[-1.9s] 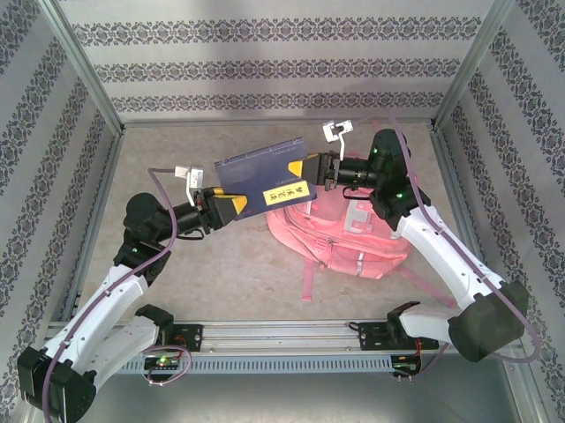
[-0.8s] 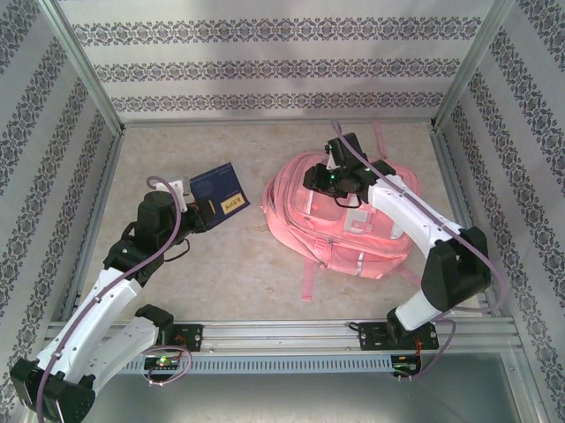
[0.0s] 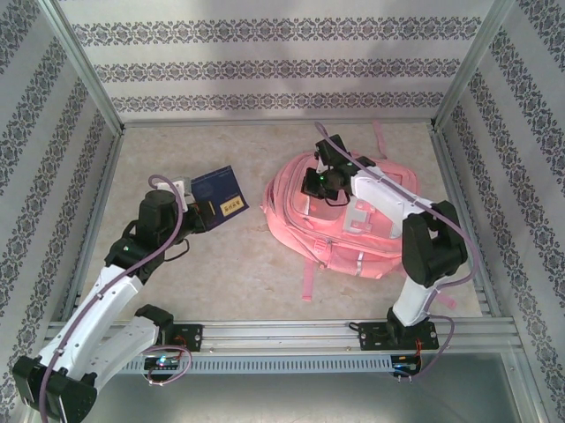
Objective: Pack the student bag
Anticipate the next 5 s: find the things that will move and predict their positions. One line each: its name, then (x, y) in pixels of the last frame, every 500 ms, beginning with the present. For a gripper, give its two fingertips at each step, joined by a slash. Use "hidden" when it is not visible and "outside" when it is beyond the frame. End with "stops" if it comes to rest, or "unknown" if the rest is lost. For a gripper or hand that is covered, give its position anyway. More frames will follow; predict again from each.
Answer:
navy blue book: (218, 197) (230, 193) (259, 198) hidden hidden hidden hidden hidden hidden hidden hidden
pink backpack: (341, 214) (340, 208) (330, 210) (330, 210) (328, 211) (318, 217) (323, 215) stops
robot's left gripper: (209, 207)/(211, 206) (219, 202)/(221, 201) (250, 204)/(251, 203) (284, 211)/(285, 210) (292, 215)/(303, 207) (236, 209)/(250, 203) (264, 250)/(280, 252) (279, 253)/(295, 257) (287, 252)/(292, 254) (274, 254)/(286, 258) (279, 259)/(293, 266)
robot's right gripper: (304, 191)/(305, 191) (322, 175)/(322, 175) (321, 175)/(321, 175) (319, 173)/(319, 173) (317, 173)/(318, 174) (300, 181)/(300, 181) stops

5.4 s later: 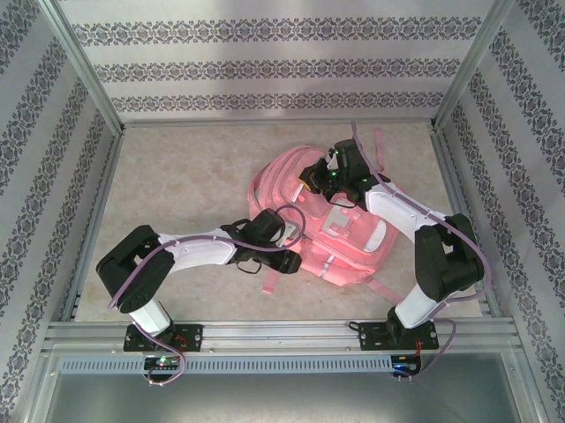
pink backpack: (325, 215) (325, 214) (325, 214) (325, 213) (325, 213) (325, 212) (327, 212) (329, 211) (330, 208) (328, 201) (328, 199)
robot's left gripper: (285, 259)/(298, 265) (288, 256)/(297, 262) (291, 255)/(291, 255) (286, 254)/(288, 255) (280, 256)/(283, 258) (279, 253)/(279, 254) (277, 252)/(277, 252) (286, 251)/(286, 251) (298, 254)/(298, 254) (314, 249)/(314, 249) (315, 249)/(316, 249)
robot's right gripper: (300, 178)/(300, 179) (298, 178)/(299, 179) (298, 178)/(298, 178) (300, 177)/(300, 177) (300, 177)/(300, 177) (303, 176)/(305, 178) (322, 184)/(337, 189) (321, 261)/(334, 273) (333, 246)/(344, 260) (342, 233)/(352, 246) (336, 240)/(343, 256)

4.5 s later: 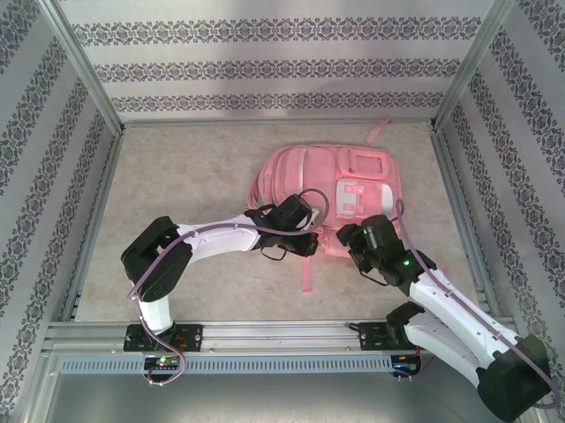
pink backpack: (328, 200) (328, 199) (330, 198) (333, 195) (332, 191) (319, 189) (310, 191) stops
robot's left gripper: (315, 249)/(315, 249) (315, 249)/(315, 249) (312, 249)/(313, 249) (298, 246)/(298, 246) (283, 238)/(283, 239) (293, 253)/(293, 253) (299, 254)/(299, 254) stops
robot's right gripper: (341, 235)/(351, 250) (336, 240)/(343, 255) (345, 242)/(345, 242) (353, 240)/(354, 241) (366, 230)/(366, 231) (359, 202)/(371, 214) (326, 240)/(335, 251) (316, 238)/(322, 247) (319, 243)/(324, 250) (311, 240)/(316, 247) (312, 235)/(319, 245)

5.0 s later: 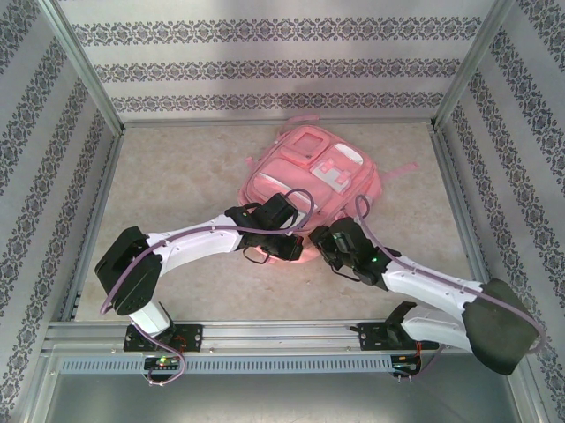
pink backpack: (310, 191) (310, 191) (312, 190) (302, 189) (292, 189) (276, 191) (260, 193) (259, 192) (262, 192) (267, 192) (272, 192)
robot's left gripper: (299, 255)/(299, 255) (297, 254)/(297, 254) (284, 250)/(284, 250) (270, 243)/(270, 243) (273, 251)/(273, 251) (282, 260)/(282, 260) (283, 259)/(283, 259) (280, 257)/(280, 257) (266, 251)/(266, 251) (255, 247)/(255, 247) (242, 240)/(243, 240)
robot's right gripper: (312, 235)/(319, 245) (313, 240)/(313, 240) (323, 238)/(324, 238) (344, 235)/(344, 235) (337, 223)/(337, 223) (331, 198)/(340, 206) (299, 232)/(307, 241) (298, 235)/(299, 236) (308, 228)/(308, 228) (317, 224)/(317, 224) (328, 220)/(328, 220)

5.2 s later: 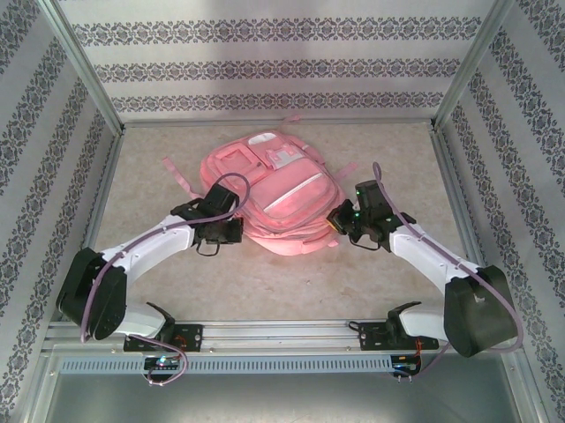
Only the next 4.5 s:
pink backpack: (274, 192) (275, 191) (276, 195) (272, 203) stops
robot's left gripper: (237, 235)/(237, 235) (229, 223)/(232, 223) (205, 209)/(234, 202) (191, 200)/(222, 195) (182, 198)/(215, 194) (151, 209)/(184, 208) (157, 206)/(187, 203) (166, 198)/(196, 197) stops
robot's right gripper: (329, 219)/(330, 219) (329, 219)/(329, 219) (313, 239)/(314, 240) (283, 252)/(288, 254) (274, 243)/(300, 248) (328, 184)/(362, 176) (374, 209)/(406, 211) (366, 187)/(396, 187) stops

